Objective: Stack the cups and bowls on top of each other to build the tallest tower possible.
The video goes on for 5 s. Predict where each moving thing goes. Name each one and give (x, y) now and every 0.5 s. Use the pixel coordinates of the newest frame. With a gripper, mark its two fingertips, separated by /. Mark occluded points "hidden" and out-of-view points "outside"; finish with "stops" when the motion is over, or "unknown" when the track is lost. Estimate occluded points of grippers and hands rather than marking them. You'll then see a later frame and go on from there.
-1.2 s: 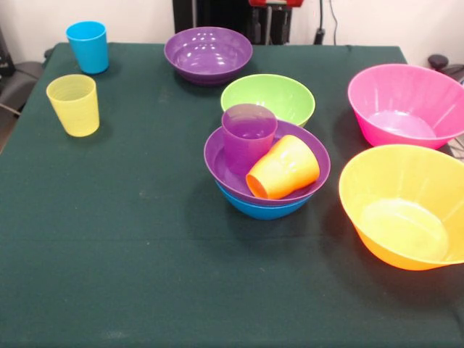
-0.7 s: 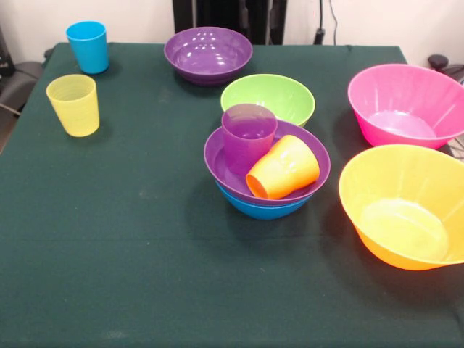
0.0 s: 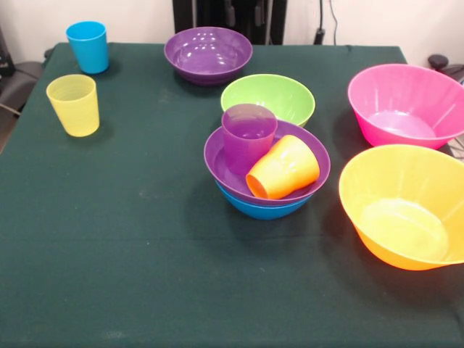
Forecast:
purple plastic bowl: (208, 56) (208, 56) (208, 56) (212, 55) (217, 44) (216, 43) (213, 47) (205, 51) (187, 47) (180, 37) (187, 38)
gripper: (258, 24)/(237, 25) (261, 26)/(240, 27) (264, 36)/(244, 37) (264, 48)/(244, 49) (260, 56)/(241, 58) (257, 56)/(240, 57) (256, 56)/(240, 57) (249, 53)/(241, 54) (225, 31)/(225, 31) (223, 25)/(223, 25) (229, 26)/(229, 26)

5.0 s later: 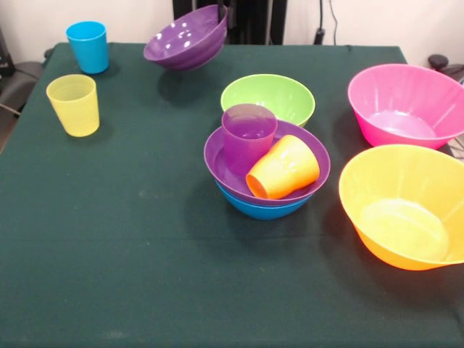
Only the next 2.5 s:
purple plastic bowl: (187, 38) (192, 41) (196, 33) (206, 16) (220, 0) (233, 0)
gripper: (229, 26)/(229, 26) (241, 28)/(241, 28) (238, 16)/(238, 16) outside outside outside

